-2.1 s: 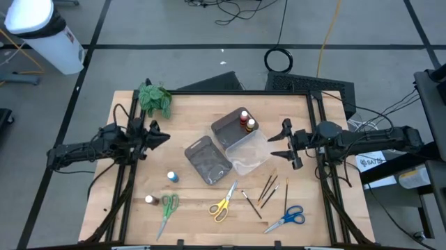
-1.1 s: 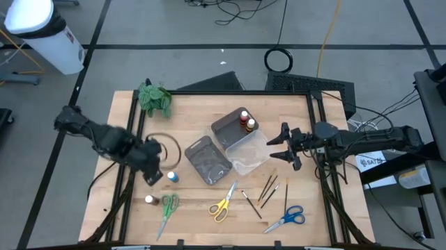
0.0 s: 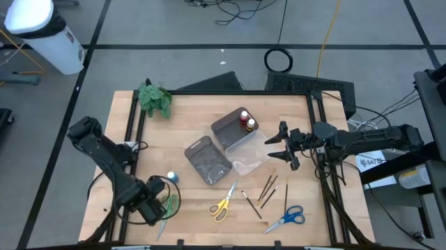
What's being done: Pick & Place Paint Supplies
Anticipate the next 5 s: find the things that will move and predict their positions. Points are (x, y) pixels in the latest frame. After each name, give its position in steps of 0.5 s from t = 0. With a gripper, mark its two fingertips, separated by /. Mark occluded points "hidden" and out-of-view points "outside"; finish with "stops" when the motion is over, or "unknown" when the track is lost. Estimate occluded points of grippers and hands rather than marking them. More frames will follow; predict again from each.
brown paint bottle: hidden hidden hidden hidden hidden hidden hidden (187, 197) (217, 171) (236, 153) (240, 154)
green scissors: (167, 213) (167, 213) (178, 217) (182, 218) stops
robot's left gripper: (144, 197)/(152, 205) (145, 196)/(152, 203) (147, 197)/(154, 204) (151, 215)/(162, 218) (144, 218)/(155, 217) (154, 216)/(165, 215) (156, 212)/(163, 215) (186, 204)/(190, 208) (223, 167)/(225, 174) (244, 156)/(244, 163) (246, 152)/(247, 159)
robot's right gripper: (267, 153)/(264, 143) (267, 153)/(264, 143) (267, 153)/(264, 143) (267, 153)/(264, 143) (267, 153)/(265, 142) (268, 152)/(265, 141) (268, 152)/(265, 141) (268, 152)/(265, 141) (268, 152)/(265, 141) (254, 156)/(252, 146) (247, 166)/(243, 151)

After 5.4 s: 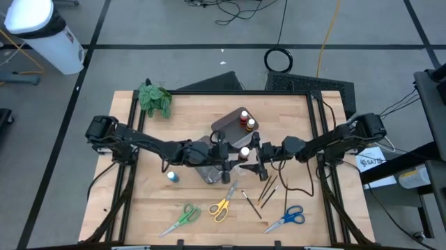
brown paint bottle: (243, 154) (242, 154) (241, 154) (238, 154) (237, 154) (236, 154) (236, 153) (236, 153) (235, 147) (226, 130) (223, 122)
robot's left gripper: (246, 151)/(247, 159) (246, 153)/(247, 160) (232, 138)/(235, 153) (238, 147)/(239, 161) (237, 144)/(238, 157) (237, 145)/(238, 157) (236, 148)/(237, 158) (237, 149)/(237, 155) (237, 141)/(238, 148) (224, 122)/(226, 127) (220, 117)/(223, 121)
robot's right gripper: (238, 165)/(235, 151) (236, 161)/(235, 155) (236, 161)/(235, 155) (232, 160)/(232, 155) (232, 161)/(232, 155) (232, 161)/(232, 155) (232, 161)/(232, 156) (233, 161)/(232, 156) (233, 161)/(232, 152) (244, 159)/(243, 147) (252, 160)/(250, 148)

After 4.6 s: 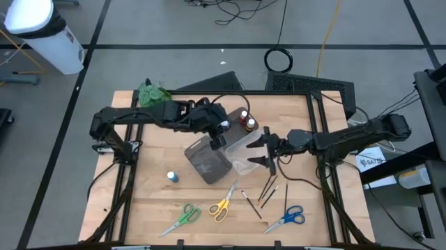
robot's left gripper: (223, 119)/(226, 125) (220, 117)/(223, 121) (221, 123)/(224, 128) (221, 126)/(223, 130) (220, 123)/(225, 131) (196, 136)/(201, 146) (178, 164)/(182, 175) (166, 167)/(171, 178) (168, 166)/(172, 177) (167, 167)/(172, 178) (170, 172)/(172, 177)

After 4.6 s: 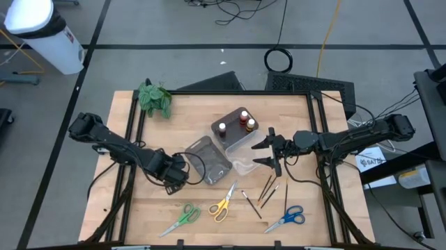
blue paint bottle: hidden hidden (203, 142) (217, 136) hidden hidden hidden hidden (227, 143) stops
robot's left gripper: (167, 168)/(172, 178) (172, 172)/(174, 177) (195, 152)/(196, 158) (212, 130)/(214, 136) (223, 127)/(224, 132) (224, 132)/(225, 137) (227, 138)/(228, 143) (225, 135)/(228, 147) (221, 125)/(225, 142) (211, 143)/(209, 165) (201, 154)/(201, 171)
robot's right gripper: (252, 159)/(251, 148) (252, 159)/(251, 148) (252, 159)/(251, 148) (252, 159)/(251, 148) (252, 159)/(251, 148) (252, 159)/(251, 148) (252, 159)/(251, 148) (252, 159)/(251, 148) (252, 159)/(251, 148) (255, 168)/(252, 158) (263, 184)/(256, 173)

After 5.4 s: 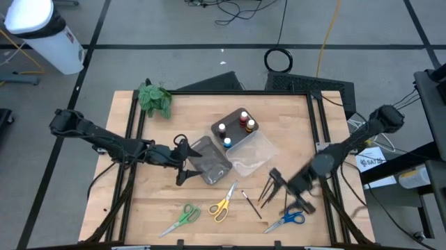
blue scissors: (287, 218) (287, 218) (287, 218) (290, 210) stops
white-tipped paintbrush: (270, 196) (270, 196) (270, 196) (269, 195) (269, 194) (269, 193) (267, 191) (266, 188) (266, 187) (263, 185) (253, 173)
gold-tipped paintbrush: (267, 185) (267, 185) (267, 185) (267, 185) (267, 185) (267, 185) (263, 183) (259, 182) (257, 183) (254, 178) (252, 174)
gold-tipped paintbrush: (286, 196) (286, 196) (286, 196) (276, 190) (274, 192) (274, 189) (279, 191) (284, 194) stops
robot's left gripper: (203, 156)/(203, 173) (201, 148)/(205, 163) (201, 148)/(206, 160) (201, 144)/(206, 156) (202, 145)/(207, 159) (203, 148)/(209, 163) stops
robot's right gripper: (279, 216)/(269, 205) (278, 249)/(275, 236) (296, 237)/(298, 229) (281, 222)/(281, 214) (264, 200)/(265, 192) (270, 187)/(269, 178) (274, 187)/(273, 181) (275, 184)/(275, 183) (273, 185)/(273, 184) (268, 186)/(268, 185) (257, 174)/(257, 173)

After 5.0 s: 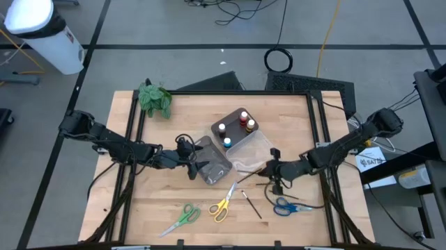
white-tipped paintbrush: (253, 173) (252, 165) (250, 158) (250, 160) (251, 162) (251, 162) (247, 164) (246, 167) stops
gold-tipped paintbrush: (252, 174) (252, 174) (252, 174) (252, 174) (252, 174) (252, 174) (251, 174) (252, 177) (254, 179) (256, 182) (255, 183)
robot's right gripper: (257, 174)/(257, 173) (259, 152)/(259, 151) (257, 153)/(258, 148) (259, 174)/(258, 167) (262, 175)/(262, 171) (261, 168)/(262, 168) (260, 172)/(260, 172) (260, 168)/(260, 168) (261, 171)/(261, 171) (263, 177)/(263, 173) (263, 180)/(262, 174)

